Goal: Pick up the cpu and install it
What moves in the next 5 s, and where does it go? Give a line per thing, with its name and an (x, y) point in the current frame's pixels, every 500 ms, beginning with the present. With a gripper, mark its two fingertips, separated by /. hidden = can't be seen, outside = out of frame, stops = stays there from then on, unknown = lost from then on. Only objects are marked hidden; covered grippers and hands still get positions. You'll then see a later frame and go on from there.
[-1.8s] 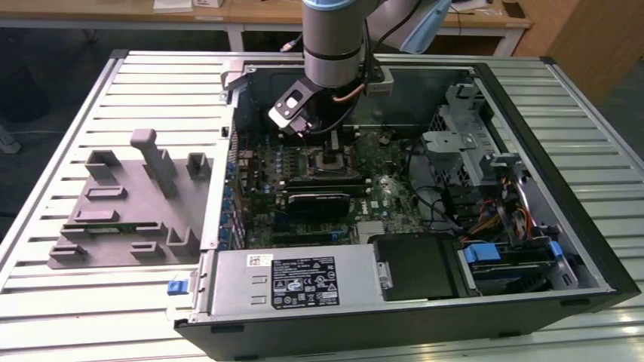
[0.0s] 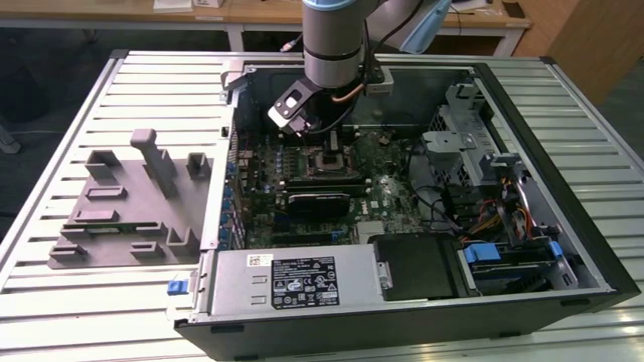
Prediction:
gripper: (329, 164)/(329, 164) (329, 164)/(329, 164) (329, 161)/(329, 161) (330, 156)/(330, 156) (331, 150)/(331, 150) (331, 149)/(331, 148) (331, 148)/(331, 148) (331, 148)/(331, 148) (331, 147)/(331, 147) (331, 144)/(331, 144) (332, 141)/(332, 141)

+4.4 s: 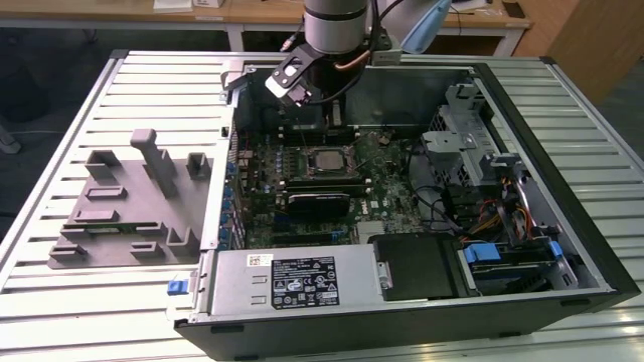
gripper: (331, 145)/(331, 145) (332, 142)/(332, 141) (332, 140)/(332, 140) (333, 140)/(333, 140) (336, 140)/(336, 140) (341, 140)/(341, 140) (347, 140)/(347, 140) (354, 140)/(353, 140) (362, 140)/(361, 140) (370, 140)/(370, 139) (379, 139)/(379, 139)

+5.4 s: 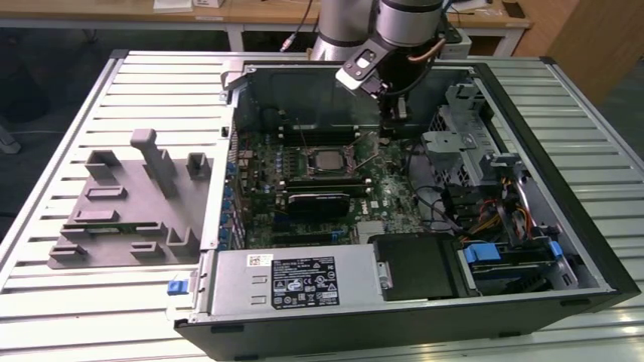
thin metal socket lever: (365, 162) (365, 162) (365, 162) (365, 162) (365, 162) (365, 162) (365, 161) (364, 161) (361, 160) (357, 159) (353, 158)
gripper: (384, 139)/(384, 139) (388, 140)/(388, 140) (389, 142)/(389, 142) (389, 145)/(389, 145) (388, 148)/(388, 147) (388, 148)/(388, 148) (386, 148)/(386, 147) (382, 147)/(382, 147) (377, 147)/(377, 147) (370, 147)/(370, 147) (361, 147)/(361, 146)

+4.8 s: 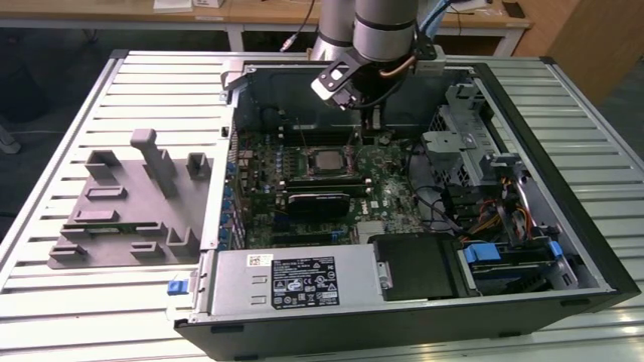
thin metal socket lever: (355, 158) (349, 158) (343, 160) (335, 170) stops
metal socket retention frame: (353, 148) (348, 148) (341, 150) (330, 159) stops
gripper: (365, 147)/(365, 146) (355, 147)/(355, 146) (349, 147)/(349, 146) (347, 147)/(347, 147) (341, 148)/(341, 147) (337, 150)/(337, 149) stops

